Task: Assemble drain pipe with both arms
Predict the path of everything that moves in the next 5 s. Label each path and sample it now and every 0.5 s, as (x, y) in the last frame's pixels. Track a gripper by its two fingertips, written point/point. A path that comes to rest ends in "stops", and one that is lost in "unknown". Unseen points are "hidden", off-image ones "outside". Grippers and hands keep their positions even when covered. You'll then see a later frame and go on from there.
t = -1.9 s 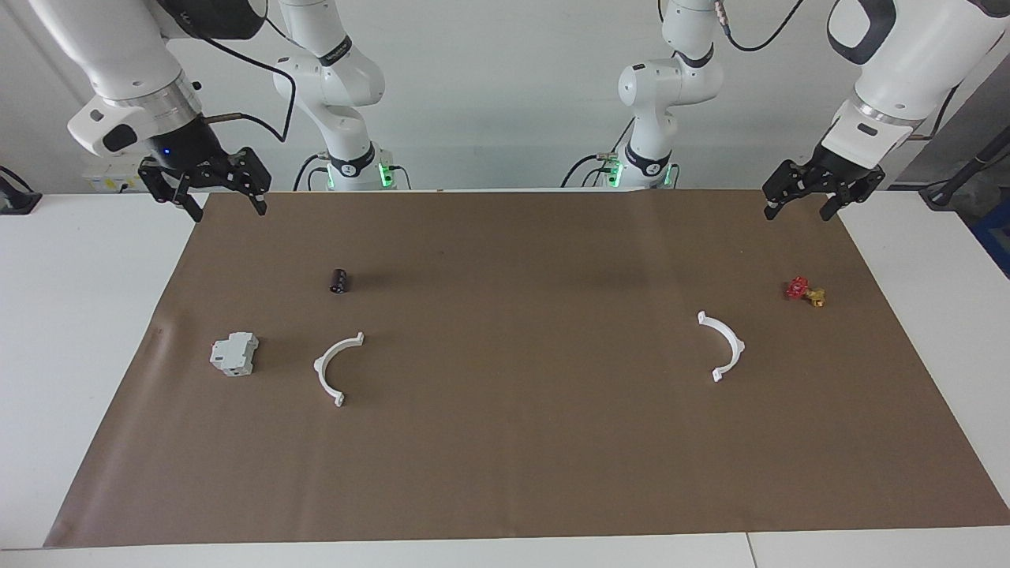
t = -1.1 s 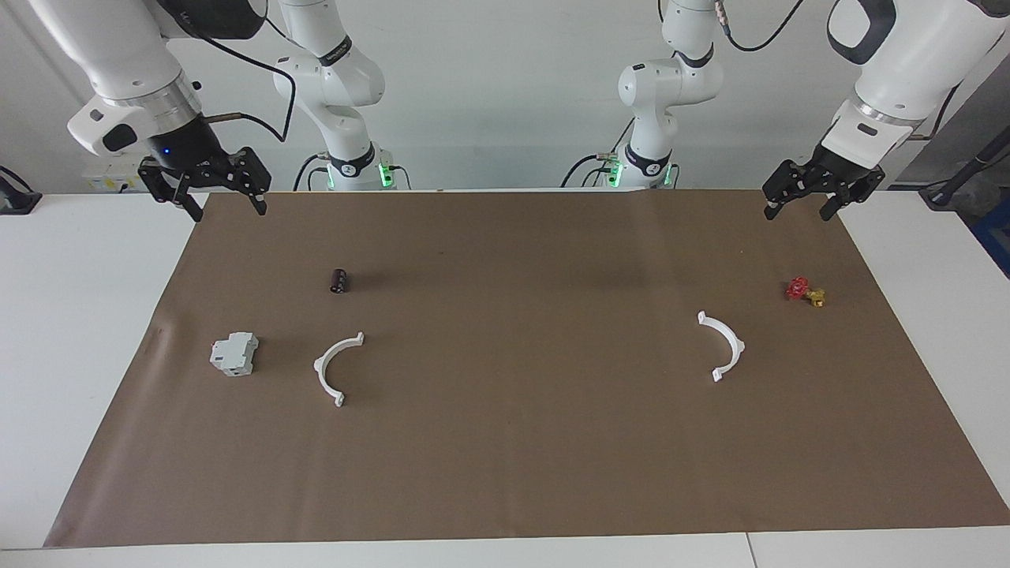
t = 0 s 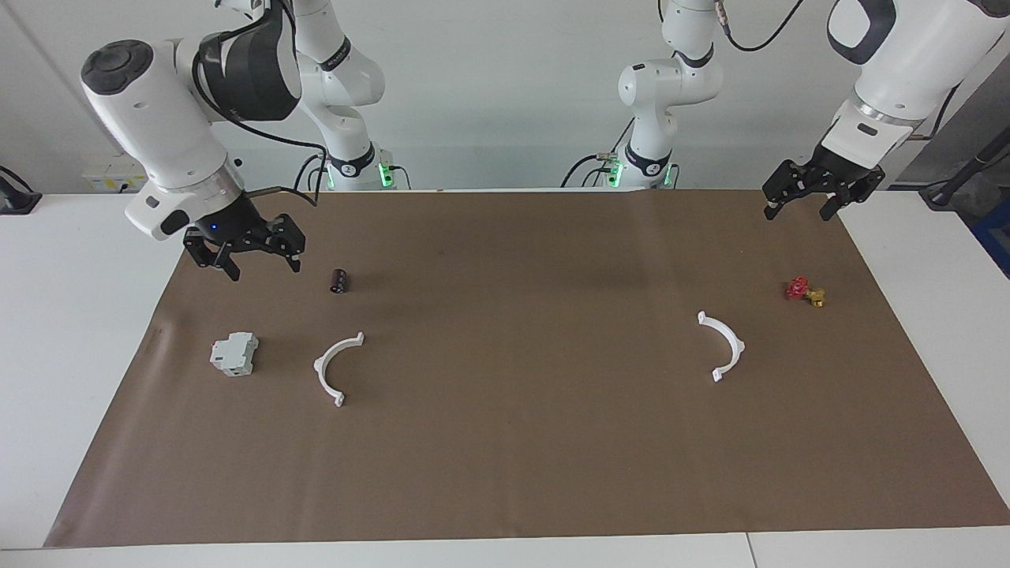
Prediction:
robot's right gripper: (237, 275)/(293, 267) (265, 318)/(319, 311) (295, 352)/(344, 345) (311, 367)/(357, 353) (311, 373)/(355, 357) (308, 378)/(352, 363) (303, 377)/(347, 362) (303, 374)/(347, 360) (309, 374)/(343, 363) (320, 371)/(330, 368) (321, 369)/(331, 366)

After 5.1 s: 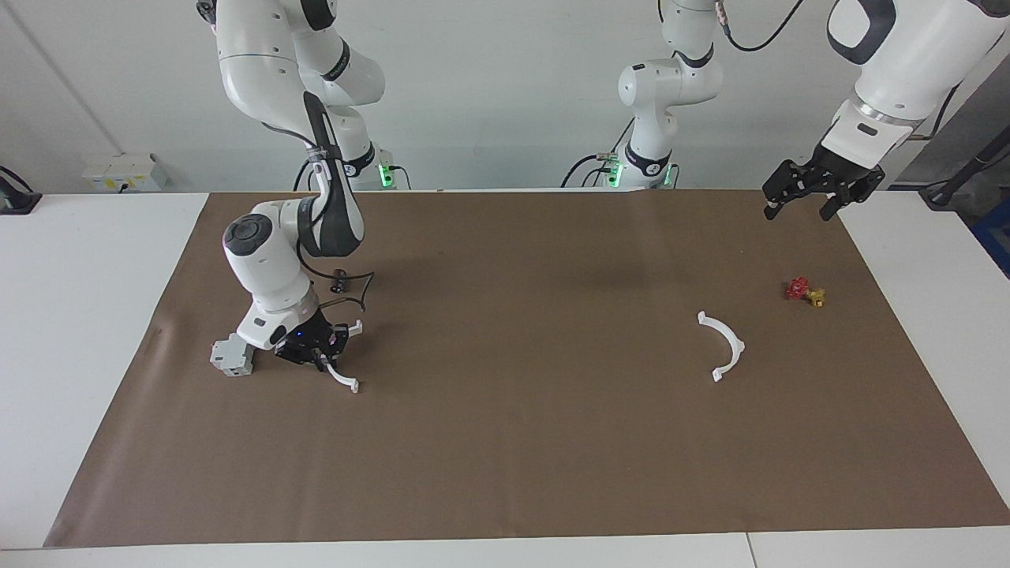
white half-ring pipe clamp: (339, 355) (349, 346) (397, 345) (443, 344) (461, 348) (466, 349) (471, 349) stops
robot's left gripper: (773, 215)/(825, 215) (773, 215)/(825, 215) (773, 215)/(825, 215) (781, 224)/(834, 223) (794, 266)/(843, 262) (774, 311)/(819, 307) (770, 312)/(815, 308) (768, 314)/(812, 310) (766, 316)/(810, 311) (762, 319)/(805, 314) (753, 330)/(795, 326)
robot's right gripper: (322, 368)/(332, 365) (326, 358)/(336, 355) (375, 353)/(385, 352) (421, 350)/(431, 350) (437, 353)/(446, 353) (445, 353)/(454, 354) (450, 354)/(460, 354) (449, 355)/(459, 355) (451, 355)/(460, 355) (455, 358)/(464, 358) (450, 359)/(469, 358)

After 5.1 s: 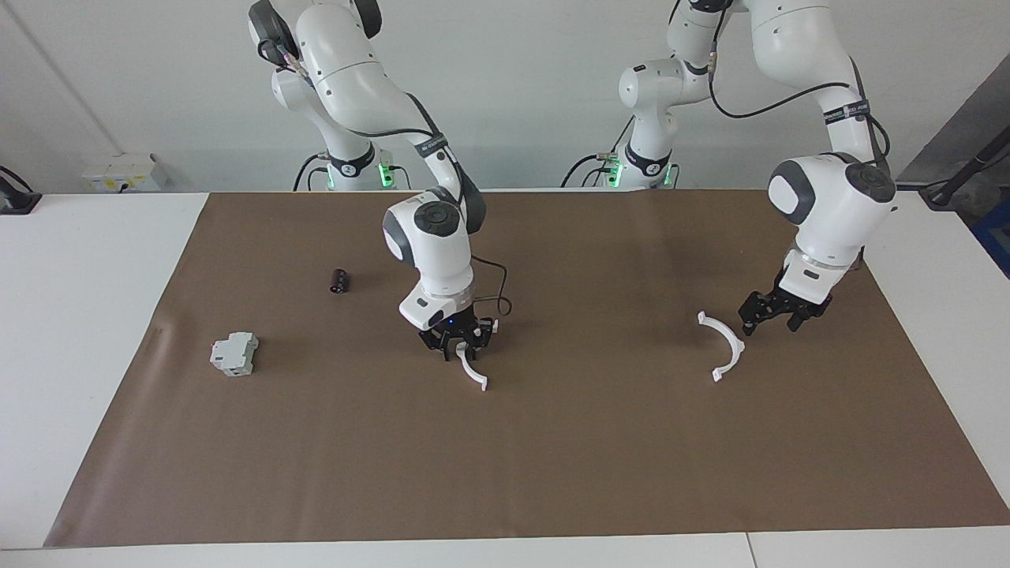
white half-ring pipe clamp: (723, 346) (723, 346) (723, 346) (723, 346) (723, 346) (723, 347) (706, 358) (663, 375) (571, 365) (532, 353) (517, 351)
robot's left gripper: (751, 334)/(793, 329) (732, 366)/(773, 364) (734, 366)/(774, 364) (728, 359)/(763, 357) (728, 348)/(762, 345) (734, 354)/(751, 352) (746, 354)/(756, 353) (676, 388)/(688, 391) (581, 380)/(591, 385) (544, 368)/(553, 373) (525, 367)/(533, 371)
robot's right gripper: (448, 359)/(471, 358) (435, 358)/(478, 357) (430, 345)/(475, 345) (404, 331)/(453, 331) (352, 342)/(403, 338) (304, 316)/(358, 313) (276, 272)/(333, 272) (229, 257)/(289, 255) (200, 232)/(260, 227) stops

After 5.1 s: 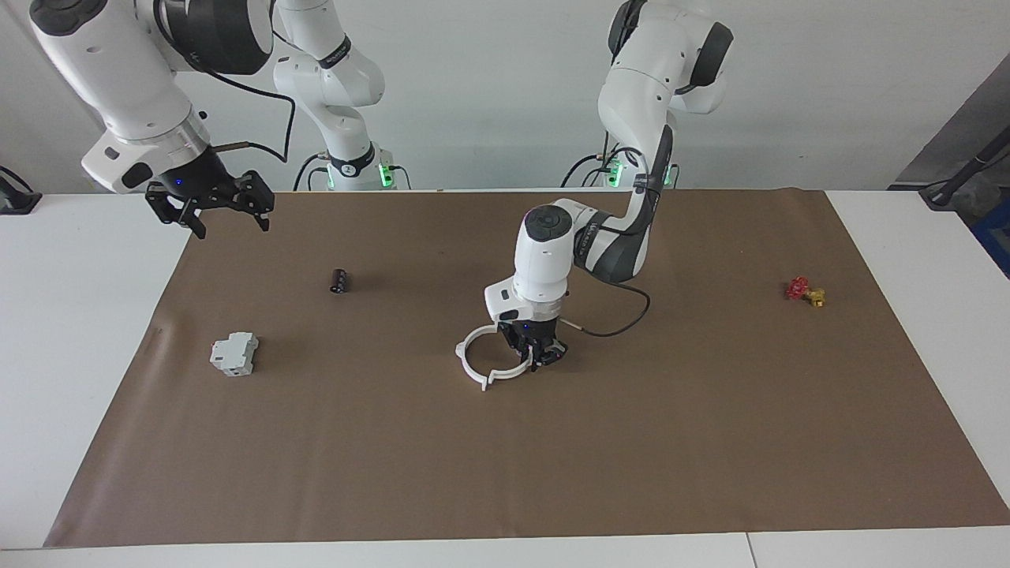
robot's right gripper: (204, 233)/(263, 226) (204, 233)/(263, 226) (205, 233)/(263, 226) (205, 233)/(263, 226) (205, 233)/(264, 226) (206, 233)/(265, 226) (206, 233)/(265, 226) (206, 233)/(265, 226) (218, 225)/(277, 222) (217, 205)/(277, 203) (216, 201)/(276, 199)

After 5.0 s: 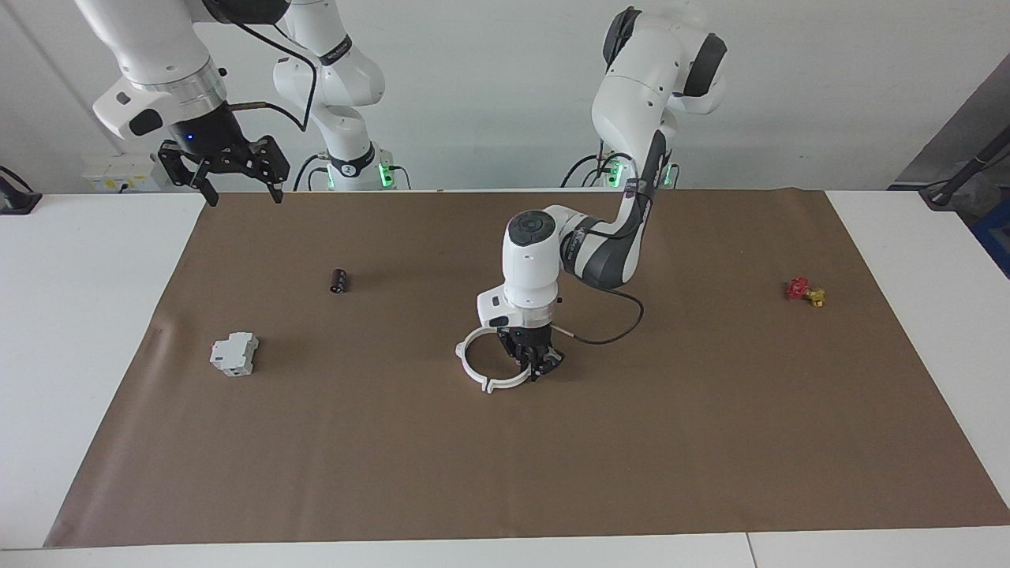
robot's left gripper: (525, 375)/(533, 379) (526, 374)/(534, 378) (526, 374)/(535, 378) (515, 367)/(539, 379) (510, 362)/(542, 376) (502, 356)/(538, 368) (497, 354)/(536, 365) (493, 353)/(531, 364) (488, 351)/(527, 361) (491, 352)/(530, 362) (510, 347)/(557, 357)

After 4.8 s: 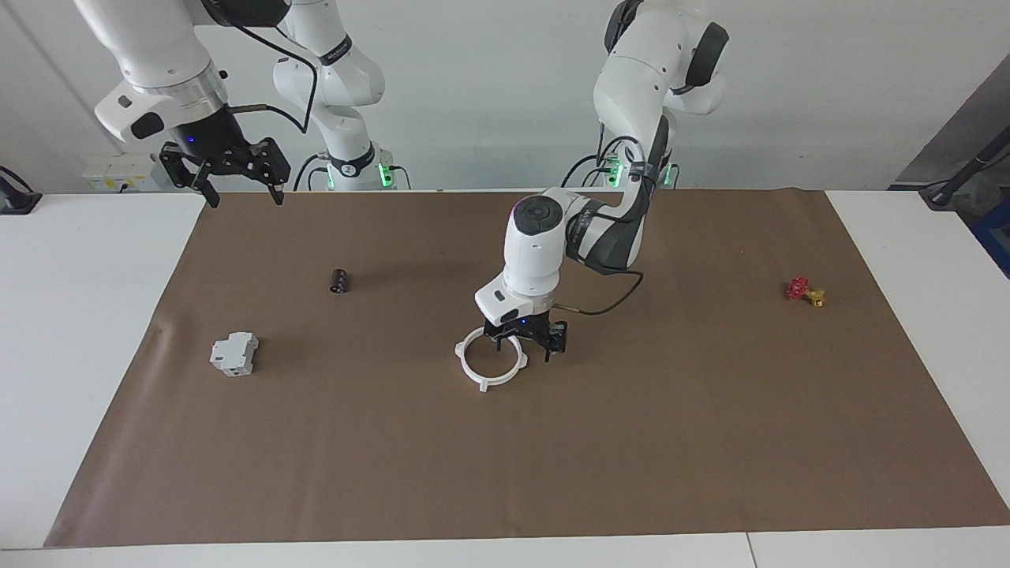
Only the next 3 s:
robot's left gripper: (501, 350)/(545, 359) (567, 343)/(617, 353) (690, 322)/(747, 335) (759, 265)/(819, 277) (754, 197)/(809, 200) stops

